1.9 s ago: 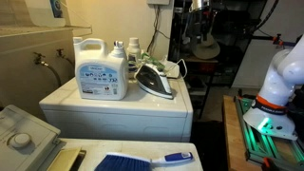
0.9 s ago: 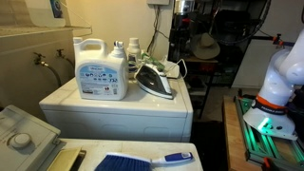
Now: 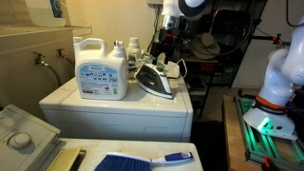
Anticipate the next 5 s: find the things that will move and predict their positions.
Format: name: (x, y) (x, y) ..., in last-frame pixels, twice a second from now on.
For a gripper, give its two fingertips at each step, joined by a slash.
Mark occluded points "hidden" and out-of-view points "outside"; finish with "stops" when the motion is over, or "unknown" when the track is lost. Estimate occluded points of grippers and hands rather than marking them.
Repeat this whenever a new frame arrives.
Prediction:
black and white clothes iron: (153, 81) (153, 81) (154, 80) (157, 80) (163, 80) (165, 80) (165, 81) (163, 81) (161, 81) stops
gripper: (165, 64)/(155, 65) (164, 70)/(156, 71) (162, 71)/(157, 72) (163, 71)/(159, 72) (171, 71)/(170, 72) (172, 70)/(173, 72) (172, 70)/(173, 72) (169, 70)/(173, 72) (165, 68)/(171, 70) (162, 68)/(168, 69) (159, 61)/(169, 65)

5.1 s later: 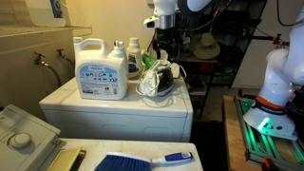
gripper: (159, 59)/(170, 64) (166, 44)/(175, 50) (167, 41)/(173, 48) (161, 42)/(160, 50) (165, 47)/(160, 54) (167, 56)/(164, 59) (167, 61)/(167, 61) (167, 64)/(167, 64) stops

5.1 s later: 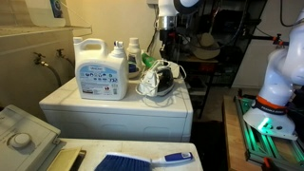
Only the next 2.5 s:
gripper: (166, 65)/(166, 65) (166, 65)/(166, 65) (166, 65)/(166, 65) (166, 61)/(164, 64) (164, 51)/(161, 56) (168, 36)/(168, 40)

